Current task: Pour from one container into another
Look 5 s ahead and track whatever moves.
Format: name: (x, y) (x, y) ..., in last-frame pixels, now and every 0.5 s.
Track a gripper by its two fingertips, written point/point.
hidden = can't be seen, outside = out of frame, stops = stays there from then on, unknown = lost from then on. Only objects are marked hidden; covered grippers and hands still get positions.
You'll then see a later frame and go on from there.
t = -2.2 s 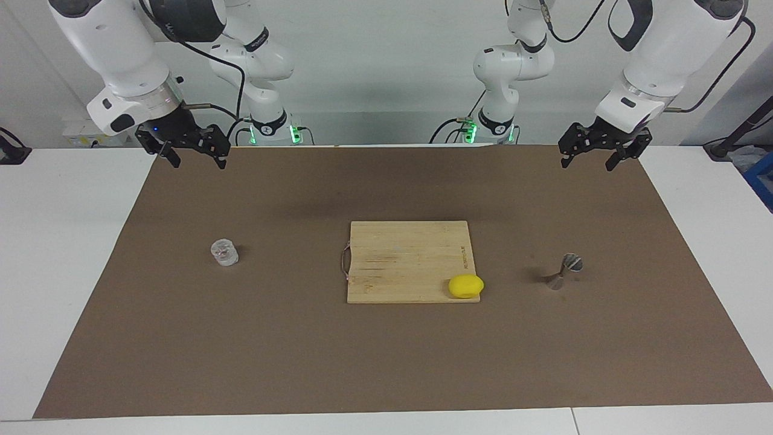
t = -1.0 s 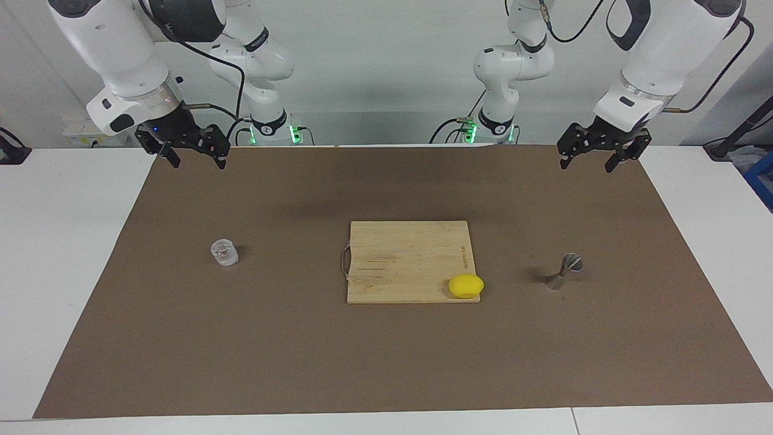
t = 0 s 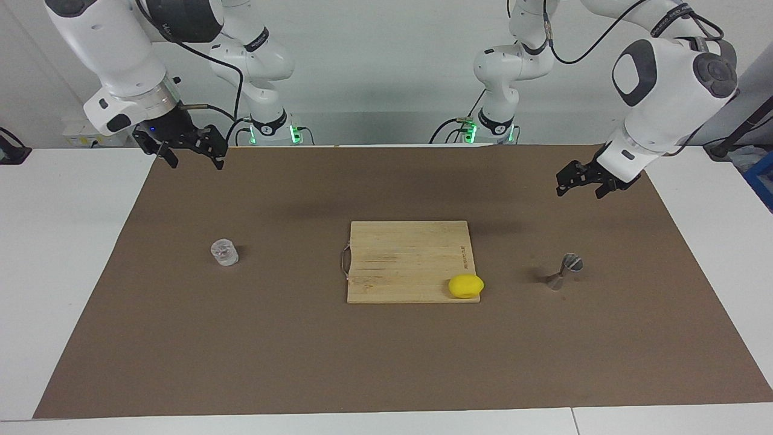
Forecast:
robot's left gripper: (561, 193)/(597, 194) (575, 212)/(603, 208) (587, 224)/(596, 209) (603, 237)/(595, 214) (605, 254)/(581, 227) (602, 265)/(575, 238) (596, 274)/(567, 248) (596, 277)/(566, 251) (591, 278)/(563, 253) (583, 275)/(567, 261) (579, 272)/(564, 257)

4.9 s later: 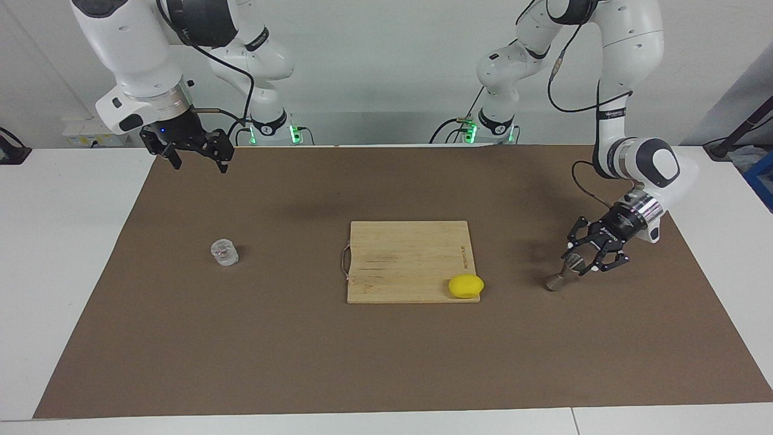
metal jigger: (564, 272) (537, 268) (467, 261) (399, 260) (374, 263) stops
robot's left gripper: (582, 274)/(566, 259) (558, 269)/(543, 251) (479, 263)/(466, 243) (400, 263)/(388, 245) (379, 270)/(368, 253) (372, 271)/(361, 254) (376, 275)/(363, 253) (382, 277)/(364, 245) (403, 255)/(391, 222) (463, 266)/(456, 239) (519, 267)/(522, 242)
robot's right gripper: (180, 166)/(223, 169) (180, 166)/(223, 169) (180, 165)/(223, 169) (178, 165)/(221, 169) (173, 164)/(213, 175) (184, 185)/(205, 209) (193, 205)/(198, 234) (194, 220)/(187, 250) (200, 226)/(188, 255) (213, 238)/(203, 267) (221, 239)/(212, 267)

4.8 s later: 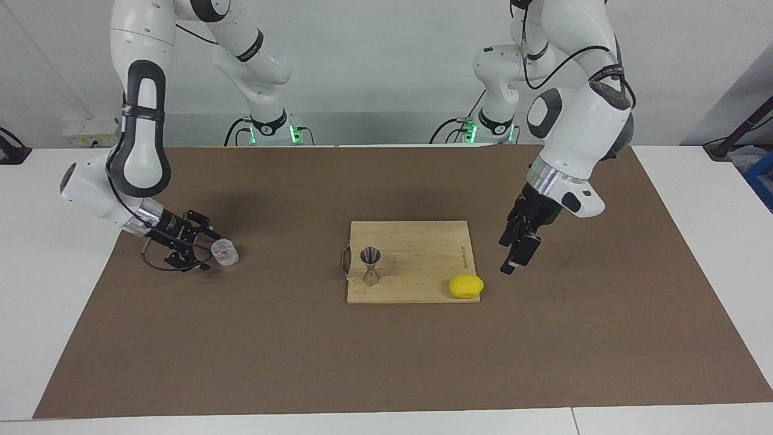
small clear glass: (225, 253) (225, 253) (225, 253) (224, 253) (224, 253) (231, 254) (259, 255) (291, 258) (326, 259) (349, 259) (350, 257)
robot's left gripper: (508, 270)/(505, 246) (533, 250)/(553, 232) (553, 207)/(591, 205) (567, 174)/(608, 173) (571, 162)/(611, 162) (573, 157)/(614, 157) (570, 169)/(610, 170) stops
robot's right gripper: (218, 239)/(209, 268) (224, 239)/(216, 267) (229, 240)/(221, 267) (231, 243)/(224, 265) (228, 250)/(223, 264) (238, 250)/(231, 266) (264, 251)/(257, 268) (294, 255)/(288, 273) (324, 256)/(319, 275) (345, 257)/(343, 275) (345, 253)/(345, 271)

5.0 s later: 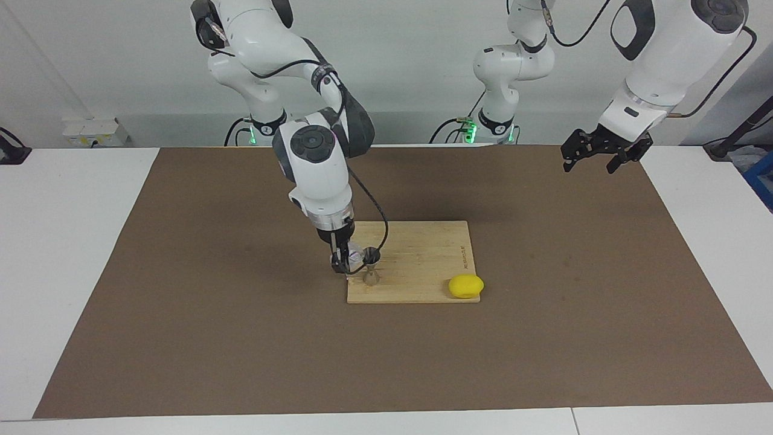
small clear glass: (350, 257) (349, 257) (349, 257) (349, 256) (350, 256) (350, 256) (350, 256) (349, 256) (338, 257) (301, 257) (255, 256)
robot's right gripper: (345, 253)/(345, 271) (346, 252)/(347, 269) (348, 252)/(350, 269) (347, 253)/(350, 269) (347, 251)/(351, 267) (348, 251)/(352, 267) (351, 249)/(353, 266) (347, 250)/(349, 267) (339, 252)/(340, 270) (303, 257)/(303, 275) (255, 252)/(255, 268)

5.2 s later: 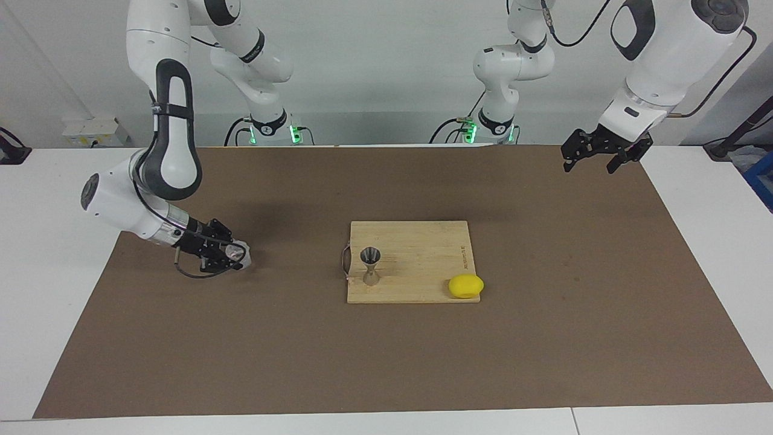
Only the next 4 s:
small clear glass: (238, 255) (232, 252) (226, 248) (220, 245) stops
robot's right gripper: (242, 251)/(241, 267) (221, 244)/(219, 258) (221, 237)/(218, 260) (203, 229)/(196, 255) (188, 219)/(193, 240) (212, 217)/(241, 230) (197, 190)/(235, 200) (182, 165)/(224, 173) (190, 167)/(232, 171)

